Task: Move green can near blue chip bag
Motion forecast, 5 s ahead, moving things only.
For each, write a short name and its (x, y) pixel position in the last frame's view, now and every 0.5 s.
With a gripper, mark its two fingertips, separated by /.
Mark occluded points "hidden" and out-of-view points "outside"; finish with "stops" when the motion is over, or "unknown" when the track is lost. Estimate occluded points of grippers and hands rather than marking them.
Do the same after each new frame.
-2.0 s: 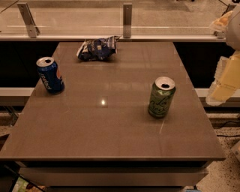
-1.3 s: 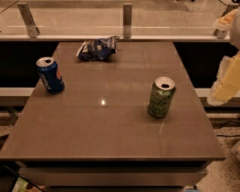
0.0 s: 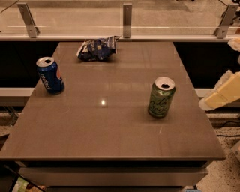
robot gripper: (202, 105)/(229, 43) (192, 108)/(222, 52) (187, 109)/(217, 55) (186, 110)/(216, 57) (185, 114)/(215, 63) (182, 122)/(210, 73) (177, 123)/(204, 78) (170, 121)/(196, 78) (164, 118)/(189, 77) (160, 116)/(182, 76) (156, 114)/(175, 78)

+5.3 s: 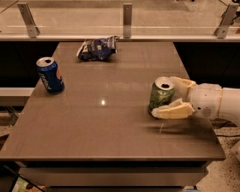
green La Croix can: (162, 97) (162, 96) (161, 95) (160, 95) (157, 87) (153, 75) (149, 64) (146, 56) (142, 49) (138, 44) (134, 42)
robot gripper: (153, 113)/(171, 80) (152, 106)/(166, 85) (151, 103)/(163, 86) (150, 102)/(162, 86) (147, 95)/(159, 78) (144, 84)/(155, 66) (140, 72)/(151, 54) (137, 64)/(147, 46) (133, 56)/(143, 40) (129, 49)/(139, 35) (126, 47)/(136, 35)

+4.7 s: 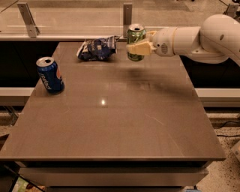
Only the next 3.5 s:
green La Croix can: (136, 42) (134, 42) (132, 43) (131, 45) (130, 47) (130, 47) (129, 47) (128, 49)
robot gripper: (127, 48)/(137, 35) (126, 47)/(135, 35) (124, 48)/(133, 36) (123, 49)/(132, 38) (123, 51)/(131, 41) (122, 51)/(130, 41) (121, 51)/(129, 41) (117, 57)/(132, 38)

